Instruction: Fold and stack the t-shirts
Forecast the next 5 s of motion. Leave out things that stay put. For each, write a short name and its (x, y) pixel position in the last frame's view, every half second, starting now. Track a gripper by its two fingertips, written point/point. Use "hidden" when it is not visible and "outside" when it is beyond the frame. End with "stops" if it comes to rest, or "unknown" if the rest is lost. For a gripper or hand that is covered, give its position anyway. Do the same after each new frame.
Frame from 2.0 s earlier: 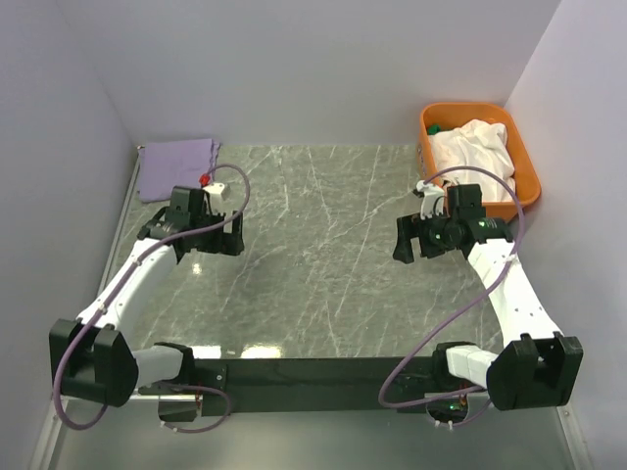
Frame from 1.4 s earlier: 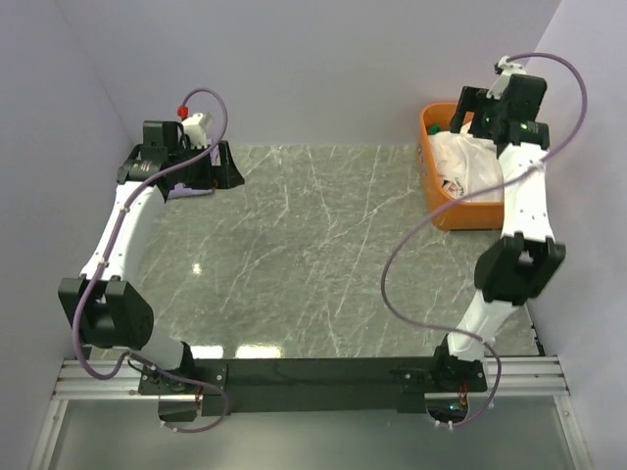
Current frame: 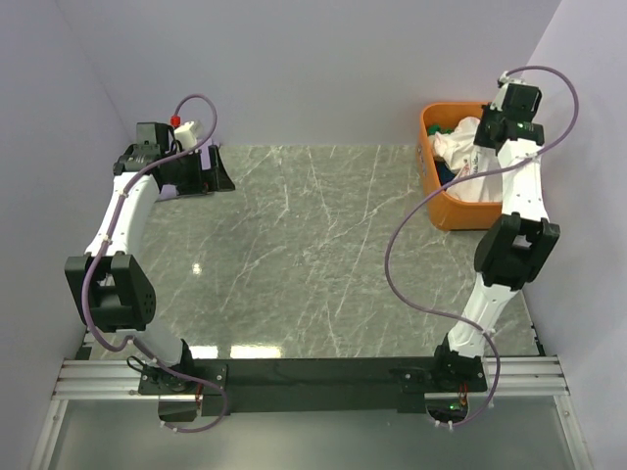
white t-shirt with red print: (471, 161) (467, 142) (415, 123) (357, 195) (309, 259) (305, 265) (311, 261) (312, 257) (291, 285) (285, 292) (284, 291)
robot's left gripper: (208, 191)/(234, 187) (211, 189)/(236, 185) (211, 175)/(235, 170) (195, 160)/(222, 157) (207, 188)/(228, 192) (269, 276)/(276, 300) (286, 273)/(290, 280) (245, 219)/(245, 219) (206, 278)/(209, 289) (220, 221)/(233, 231) (235, 231)/(244, 238)
robot's right gripper: (479, 138)/(479, 138) (492, 97)/(492, 97) (449, 50)/(449, 50) (363, 97)/(363, 97) (332, 225)/(350, 210) (354, 272)/(367, 269) (360, 262)/(360, 262) (349, 247)/(349, 247) (363, 300)/(369, 286) (346, 283)/(356, 279) (338, 304)/(346, 300)

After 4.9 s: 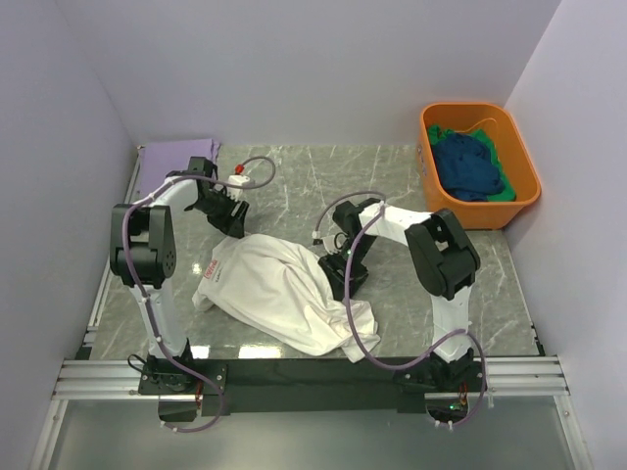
white t-shirt with red print: (284, 292) (287, 288) (300, 257) (298, 289) (297, 299) (297, 298) (298, 296) (300, 291) stops
robot's left gripper: (233, 229)/(244, 237) (234, 221)/(234, 221) (215, 199)/(215, 199) (205, 290)/(207, 300) (225, 225)/(236, 236) (239, 254)/(247, 259) (235, 226)/(235, 226) (208, 300)/(208, 300) (204, 243)/(210, 251) (212, 242)/(233, 254) (219, 261)/(236, 276)
robot's right gripper: (337, 303)/(347, 299) (356, 262)/(356, 262) (383, 221)/(383, 221) (394, 306)/(394, 306) (392, 298)/(392, 298) (393, 297)/(393, 297) (399, 283)/(399, 283) (406, 274)/(406, 274) (403, 291)/(403, 291) stops

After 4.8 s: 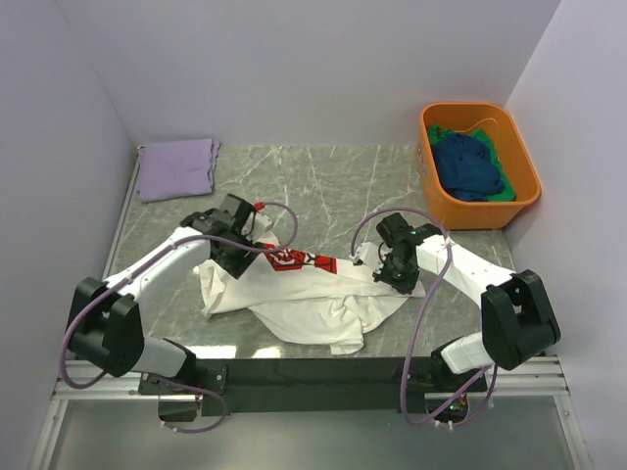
white t-shirt with red print: (299, 289) (299, 289) (299, 288) (299, 287) (299, 287) (299, 287) (299, 287) (299, 288) (301, 290) (301, 285) (300, 237)
robot's left gripper: (222, 258)/(239, 273) (215, 261)/(226, 271) (210, 252)/(210, 252) (210, 245)/(210, 245) (212, 247)/(212, 247) (212, 247)/(212, 247) (212, 247)/(212, 247) (214, 248)/(214, 248) (213, 243)/(213, 243) (203, 225)/(203, 225) (175, 149)/(175, 149)
robot's right gripper: (402, 292)/(402, 292) (401, 292)/(401, 292) (400, 299)/(404, 288) (409, 305)/(414, 293) (411, 292)/(415, 285) (412, 298)/(415, 293) (412, 300)/(416, 293) (414, 301)/(417, 295) (420, 305)/(420, 305) (421, 281)/(421, 281) (427, 208)/(427, 208)

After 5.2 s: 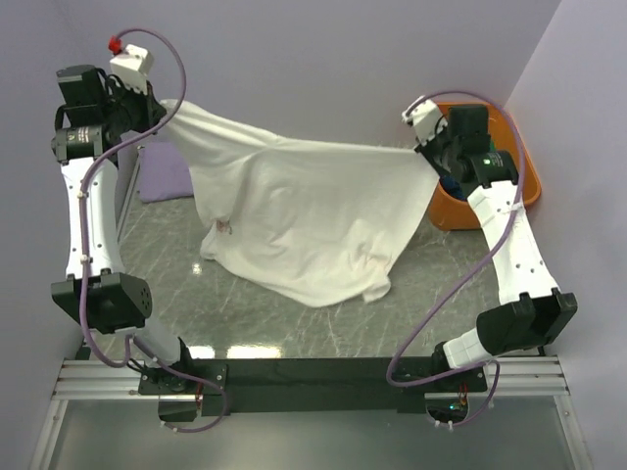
white t-shirt with red print: (299, 208) (294, 148) (322, 199) (336, 287) (311, 287) (308, 258) (310, 251) (326, 265) (326, 268) (325, 267) (321, 268)
robot's left gripper: (163, 109)/(163, 109) (101, 74)/(101, 74) (20, 116)/(20, 116) (151, 167)/(151, 167) (191, 191)/(191, 191) (193, 157)/(193, 157) (215, 173)/(215, 173) (242, 246)/(242, 246) (229, 261)/(235, 267) (219, 239)/(224, 241) (213, 242)/(214, 242)
robot's right gripper: (439, 156)/(439, 156) (515, 100)/(515, 100) outside (484, 122)/(484, 122) (387, 187)/(387, 187) (389, 148)/(389, 148) (398, 154)/(398, 154) (417, 176)/(417, 176) (416, 207)/(422, 192) (407, 197)/(410, 193) (394, 231)/(396, 228)

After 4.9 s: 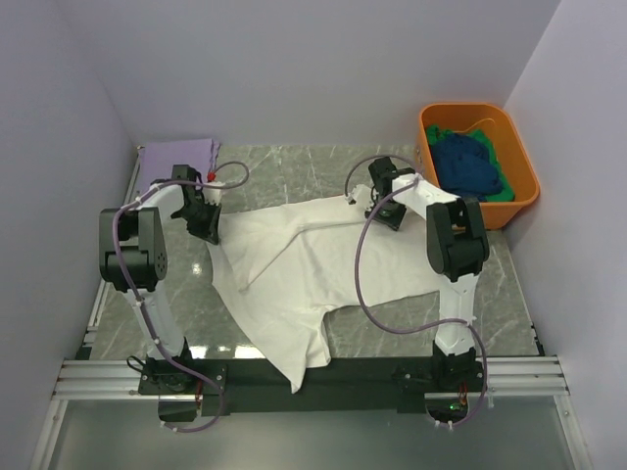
white t-shirt with red print: (324, 268) (296, 269) (284, 269) stops
robot's left gripper: (216, 243)/(217, 243) (188, 218)/(191, 219) (214, 206)/(221, 210) (225, 221)/(233, 225) (233, 226)/(236, 227) (242, 250)/(243, 251) (212, 218)/(217, 221) (198, 216)/(205, 216) (200, 216)/(206, 216) (205, 220)/(206, 220) (201, 222)/(201, 222)
robot's right gripper: (395, 230)/(397, 227) (371, 249)/(373, 245) (384, 228)/(387, 224) (383, 227)/(386, 224) (384, 226)/(387, 223) stops

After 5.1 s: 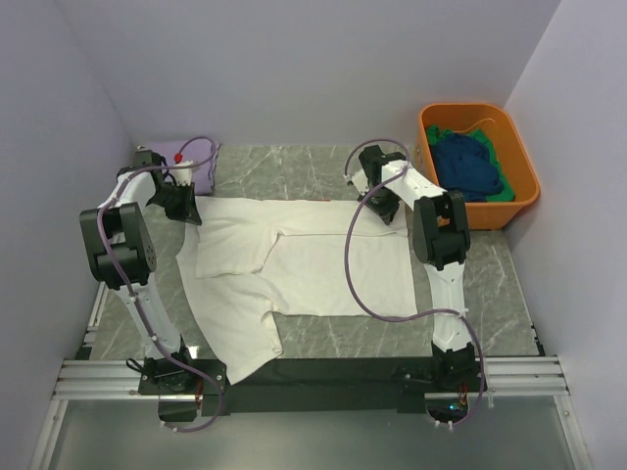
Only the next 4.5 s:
robot's left gripper: (201, 223)/(201, 223) (202, 245)/(202, 245) (191, 214)/(196, 214) (208, 209)/(212, 209) (205, 197)/(213, 200) (259, 261)/(266, 270) (261, 262)/(266, 267) (272, 265)/(272, 265) (271, 264)/(276, 270) (220, 249)/(225, 251)
robot's right gripper: (388, 224)/(390, 222) (389, 223)/(390, 222) (390, 223)/(391, 222) (394, 216)/(395, 215) (387, 213)/(395, 205) (386, 214)/(396, 206) (393, 235)/(402, 228) (395, 233)/(404, 227) (395, 235)/(403, 228) (386, 247)/(389, 244)

